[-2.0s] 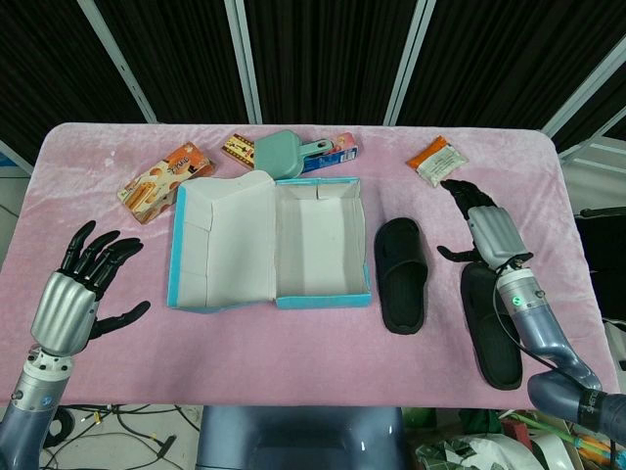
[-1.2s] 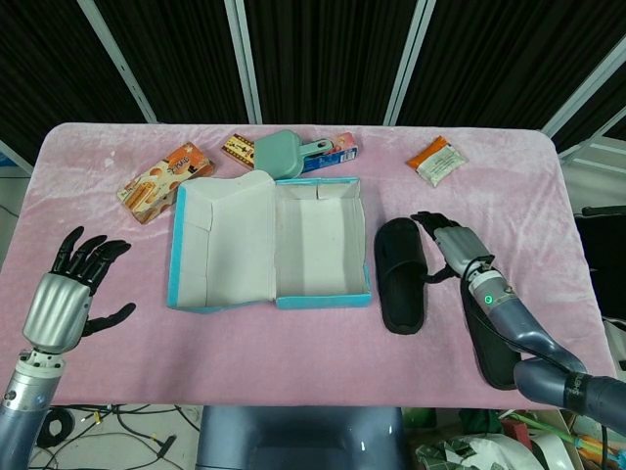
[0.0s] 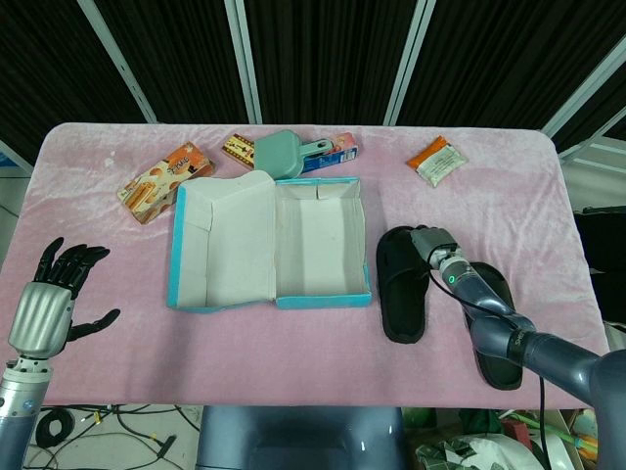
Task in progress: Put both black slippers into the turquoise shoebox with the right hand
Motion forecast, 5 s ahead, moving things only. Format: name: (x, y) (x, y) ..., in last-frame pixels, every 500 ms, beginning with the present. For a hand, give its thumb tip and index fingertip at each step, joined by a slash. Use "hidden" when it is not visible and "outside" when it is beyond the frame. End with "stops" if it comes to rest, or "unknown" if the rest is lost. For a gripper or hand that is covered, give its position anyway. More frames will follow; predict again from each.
black slipper: (403, 283) (407, 283) (436, 261) (387, 256) (341, 240) (322, 232) (311, 237) (306, 235) (307, 224) (305, 235) (306, 251)
turquoise shoebox: (270, 243) (270, 243) (270, 243) (270, 243) (270, 243) (270, 243) (270, 243) (270, 243) (270, 243) (274, 248) (281, 255)
left robot hand: (119, 311)/(110, 251) (119, 311)/(110, 251) (122, 311)/(113, 251) (124, 313)/(116, 253) (120, 316)/(112, 257) (116, 319)/(107, 259) (113, 321)/(102, 260) stops
right robot hand: (405, 276)/(399, 236) (411, 272)/(406, 233) (442, 253)/(442, 208) (404, 244)/(395, 198) (363, 229)/(355, 184) (342, 224)/(338, 182) (330, 231)/(327, 190) (323, 229)/(320, 186) (325, 220)/(322, 173) (322, 232)/(317, 185) (321, 249)/(312, 201)

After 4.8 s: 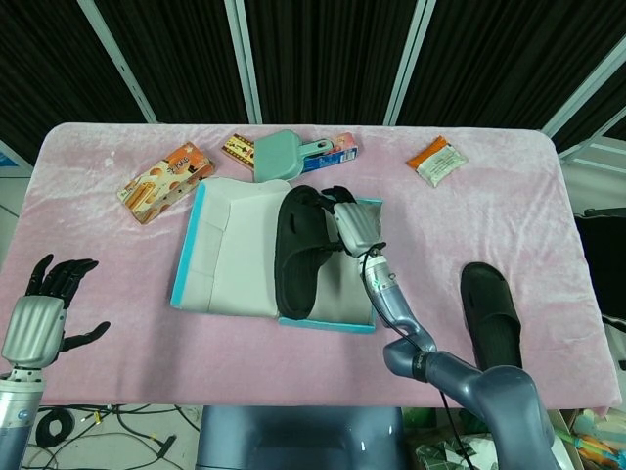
black slipper: (302, 251) (312, 252) (320, 254) (319, 258) (321, 267) (321, 273) stops
turquoise shoebox: (280, 255) (282, 255) (284, 255) (284, 255) (285, 267) (287, 274) stops
right robot hand: (318, 248)/(309, 201) (326, 250)/(316, 202) (332, 254)/(321, 205) (329, 260)/(319, 210) (327, 269)/(316, 216) (325, 277)/(314, 221) (333, 277)/(318, 224) (343, 273)/(324, 236) (341, 271)/(326, 240) (339, 271)/(327, 240) (357, 275)/(336, 227)

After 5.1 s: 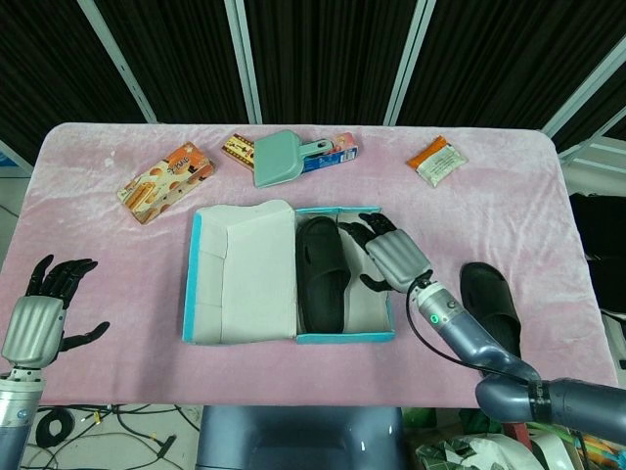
black slipper: (492, 325) (492, 325) (492, 325) (492, 325) (492, 325) (491, 324) (480, 316) (446, 288) (394, 259) (363, 247) (355, 256)
right robot hand: (361, 276)/(338, 224) (429, 298)/(410, 240) (470, 312)/(453, 255) (490, 320)/(476, 263) (499, 317)/(482, 261) (495, 313)/(483, 269) (489, 305)/(478, 262) (466, 283)/(456, 234) (417, 255)/(405, 206) (387, 247)/(376, 196) (378, 256)/(367, 205)

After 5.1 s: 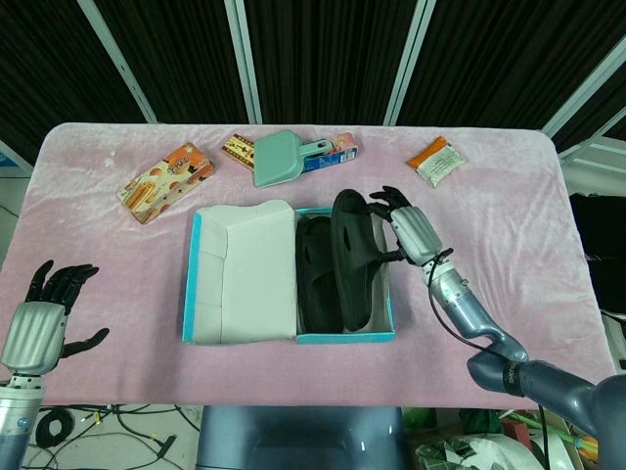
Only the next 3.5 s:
black slipper: (322, 275) (327, 282) (330, 285) (331, 285) (331, 285) (331, 285) (331, 285) (341, 281)
black slipper: (355, 258) (352, 280) (353, 286) (368, 285) (371, 287) (371, 287) (370, 287) (378, 282)
turquoise shoebox: (289, 274) (292, 277) (295, 279) (295, 279) (295, 279) (295, 279) (295, 279) (306, 276)
right robot hand: (378, 258)/(366, 208) (373, 277)/(357, 230) (373, 281)/(359, 236) (377, 283)/(356, 225) (387, 273)/(366, 229) (379, 285)/(361, 249) (370, 291)/(351, 264) (378, 291)/(359, 263)

